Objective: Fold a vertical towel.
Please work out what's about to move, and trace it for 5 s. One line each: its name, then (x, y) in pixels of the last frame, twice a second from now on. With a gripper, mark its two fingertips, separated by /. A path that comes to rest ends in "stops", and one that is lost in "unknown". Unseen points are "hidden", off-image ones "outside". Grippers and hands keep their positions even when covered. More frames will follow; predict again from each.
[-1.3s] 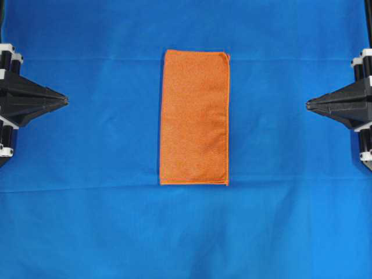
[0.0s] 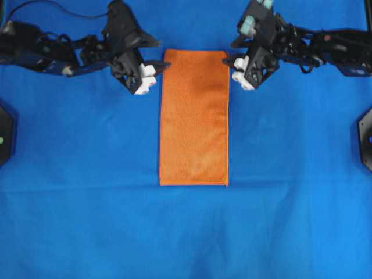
orange towel: (195, 118) (195, 115) (195, 114) (199, 98) (199, 92) (199, 107) (198, 119) (198, 125) stops
robot's left gripper: (160, 42)/(172, 67) (164, 44)/(174, 61) (170, 53)/(172, 57) (175, 35)/(178, 40) (174, 30)/(177, 35) (171, 51)/(173, 56) (166, 117)/(166, 122) (170, 141)/(169, 146) (171, 136)/(169, 153) (168, 159)/(162, 187) (148, 150)/(140, 183)
robot's right gripper: (220, 66)/(234, 40) (219, 64)/(232, 41) (222, 59)/(226, 51) (224, 40)/(229, 31) (224, 30)/(230, 21) (228, 53)/(233, 43) (232, 110)/(234, 98) (228, 136)/(230, 125) (228, 143)/(230, 124) (232, 171)/(233, 139) (248, 161)/(246, 122)

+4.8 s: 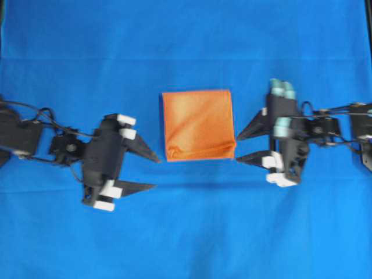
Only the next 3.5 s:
robot's left gripper: (160, 158)/(153, 188) (118, 129)/(110, 165) (68, 112)/(60, 148) (54, 110)/(49, 142) (54, 106)/(51, 137) stops
robot's right gripper: (237, 168)/(238, 133) (276, 146)/(273, 104) (315, 132)/(313, 91) (315, 133)/(314, 97) stops

